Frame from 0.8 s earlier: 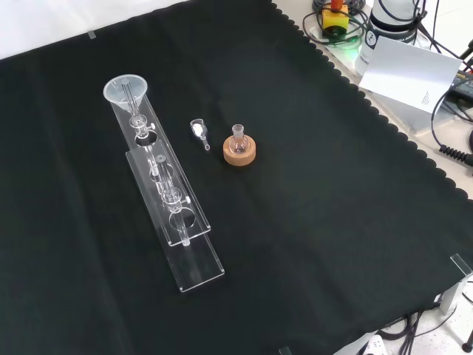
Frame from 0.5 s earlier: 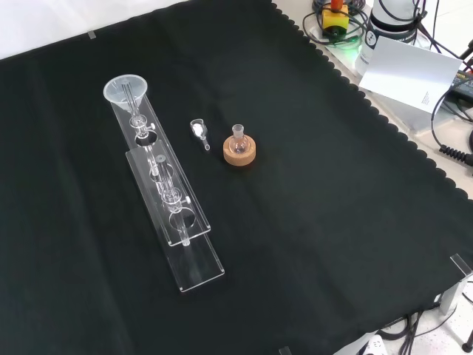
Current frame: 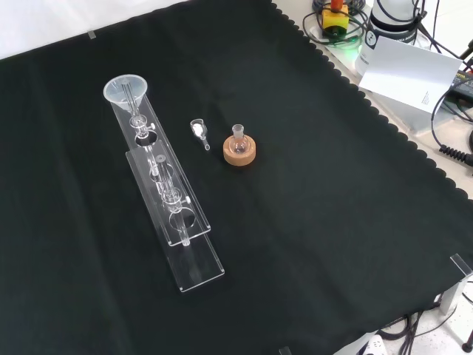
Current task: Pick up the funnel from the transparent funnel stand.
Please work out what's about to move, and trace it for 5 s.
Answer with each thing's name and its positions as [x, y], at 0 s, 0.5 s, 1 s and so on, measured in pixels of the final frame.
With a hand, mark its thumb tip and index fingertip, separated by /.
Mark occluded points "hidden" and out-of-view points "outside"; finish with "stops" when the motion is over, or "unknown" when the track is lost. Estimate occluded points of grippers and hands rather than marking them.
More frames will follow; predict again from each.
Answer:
white five-fingered robot hand: outside outside outside outside [174, 30]/[109, 16] [164, 43]/[98, 32] [152, 62]/[85, 58] [159, 73]/[90, 71] [160, 83]/[90, 81] [160, 92]/[89, 91] [159, 97]/[89, 96]

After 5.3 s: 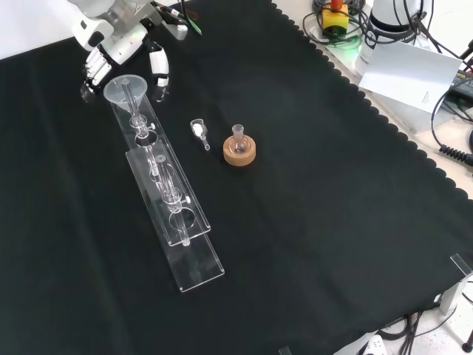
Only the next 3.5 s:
translucent plastic funnel: [127, 95] [127, 95] [127, 95] [127, 92] [128, 90] [125, 79] [126, 56] [129, 36]
white five-fingered robot hand: [158, 100]/[89, 100] [156, 99]/[86, 100] [151, 98]/[93, 94] [150, 97]/[97, 94] [150, 96]/[101, 93] [149, 87]/[99, 82] [150, 67]/[97, 57] [154, 49]/[98, 35]

